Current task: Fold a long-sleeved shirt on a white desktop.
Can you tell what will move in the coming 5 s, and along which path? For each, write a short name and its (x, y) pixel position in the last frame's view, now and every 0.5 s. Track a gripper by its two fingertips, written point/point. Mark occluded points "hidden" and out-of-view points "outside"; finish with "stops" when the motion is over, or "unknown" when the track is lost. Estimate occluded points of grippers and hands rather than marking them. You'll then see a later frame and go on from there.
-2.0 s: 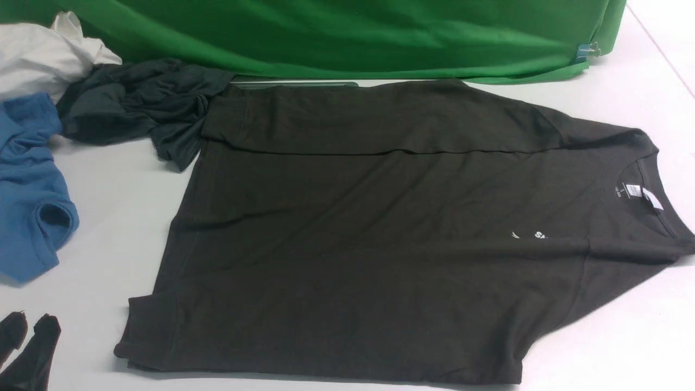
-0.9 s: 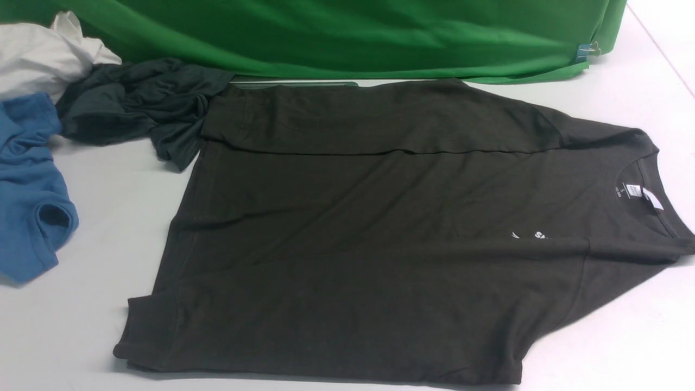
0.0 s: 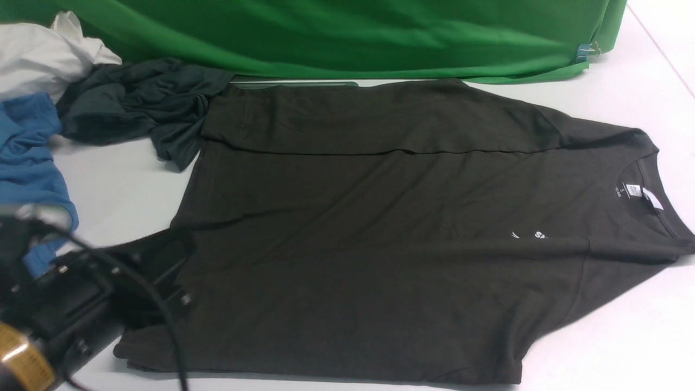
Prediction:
robot's left gripper: (176, 237)/(182, 238) (183, 230)/(189, 232) (218, 325)/(222, 329) (229, 296)/(233, 300) (201, 284)/(205, 287) (189, 280)/(196, 286) (172, 277)/(190, 299) (176, 305)/(177, 307) (169, 263)/(181, 281) (178, 290)/(189, 305) (175, 276)/(177, 279)
robot's right gripper: outside outside outside outside outside (649, 307)/(665, 278) (639, 304)/(653, 272) (638, 303)/(653, 270) (636, 297)/(651, 264) stops

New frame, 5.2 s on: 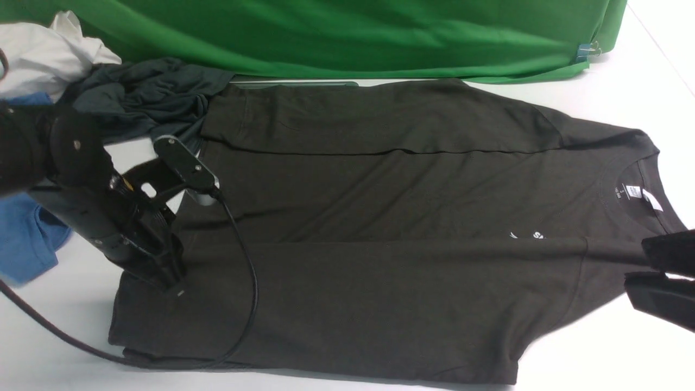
robot's left gripper: (174, 269)/(176, 272) (176, 217)/(178, 220) (189, 165)/(191, 168) (204, 178)/(208, 183) (167, 146)/(198, 172) (214, 111)/(216, 116) (241, 116)/(243, 144) (235, 129)/(235, 133) (221, 111)/(222, 113) (197, 114)/(198, 117) (179, 206)/(179, 210)
robot's right gripper: (633, 291)/(648, 259) (639, 269)/(656, 239) (635, 255)/(653, 226) (635, 254)/(654, 227) (644, 240)/(665, 215) (589, 166)/(611, 142) (589, 170)/(611, 145) (589, 170)/(611, 145) (590, 172)/(612, 146) (592, 179)/(614, 153) (595, 187)/(616, 161)

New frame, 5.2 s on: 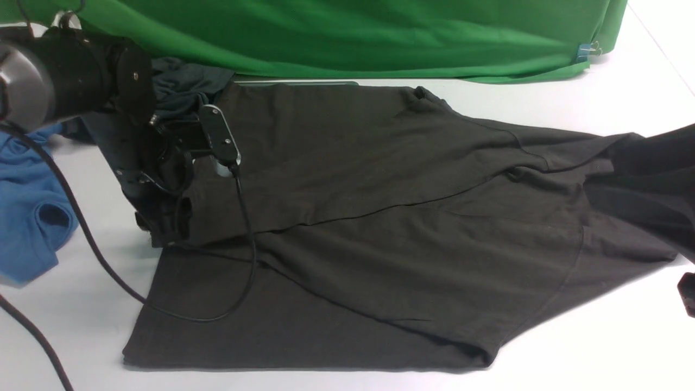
robot's left gripper: (175, 216)/(180, 233) (198, 224)/(204, 244) (147, 354)/(139, 385) (157, 333)/(146, 374) (136, 349)/(132, 364) (156, 332)/(156, 336) (141, 336)/(140, 340) (154, 324)/(154, 328) (160, 319)/(160, 323) (174, 300)/(174, 304) (184, 293)/(184, 297)
robot's right gripper: (595, 189)/(617, 163) (613, 206)/(634, 179) (619, 217)/(640, 190) (616, 213)/(636, 187) (614, 213)/(634, 187) (627, 200)/(652, 187) (642, 214)/(667, 211) (582, 289)/(632, 300) (589, 292)/(613, 297) (575, 292)/(610, 274) (585, 308)/(580, 255)

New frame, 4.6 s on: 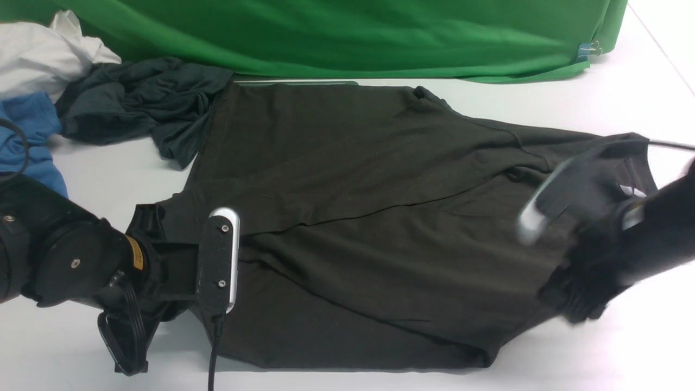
dark grey long-sleeved shirt: (389, 226) (390, 226) (392, 227) (393, 227) (428, 255) (421, 216) (415, 198) (417, 184) (417, 175) (416, 169) (413, 167)
robot's left gripper: (176, 297)/(176, 301) (186, 291)/(186, 295) (187, 292)/(187, 296) (187, 293)/(187, 297) (195, 279)/(195, 283) (189, 163)/(190, 167) (213, 91)/(213, 94) (216, 84)/(217, 88) (215, 72)/(216, 75) (230, 72)/(231, 75) (236, 61)/(240, 67)
robot's right gripper: (550, 297)/(573, 266) (593, 306)/(588, 253) (584, 313)/(573, 270) (567, 298)/(566, 293) (615, 339)/(616, 335) (631, 288)/(632, 284) (615, 227)/(616, 224) (611, 180)/(613, 178) (590, 171)/(591, 168) (580, 157)/(591, 142) (543, 109)/(553, 102)

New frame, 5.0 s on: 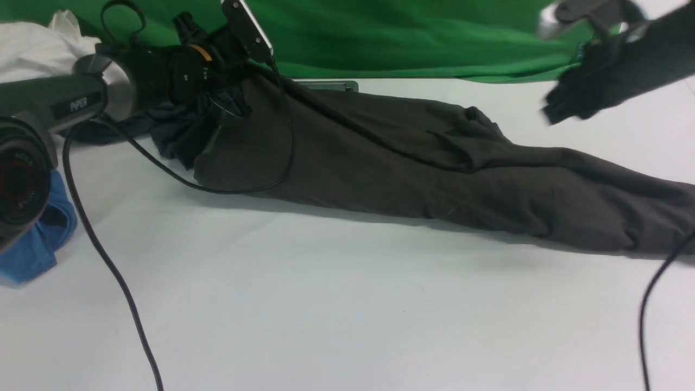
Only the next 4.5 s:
dark grey long-sleeved shirt: (413, 167) (416, 169) (417, 169) (417, 169) (417, 169) (419, 169) (421, 168) (423, 168) stops
robot's left gripper: (236, 61)/(240, 67) (233, 60)/(243, 75) (239, 82)/(243, 86) (244, 73)/(245, 73) (231, 137)/(232, 138) (264, 196)/(265, 197) (203, 167)/(204, 168) (245, 152)/(246, 152) (236, 175)/(237, 175) (207, 245)/(209, 246)
robot's right gripper: (543, 109)/(553, 102) (469, 166)/(488, 140) (473, 173)/(484, 145) (473, 160)/(477, 149) (477, 129)/(478, 127) (500, 93)/(506, 88) (506, 94)/(527, 86) (440, 138)/(441, 137) (437, 176)/(439, 175) (449, 226)/(451, 225)

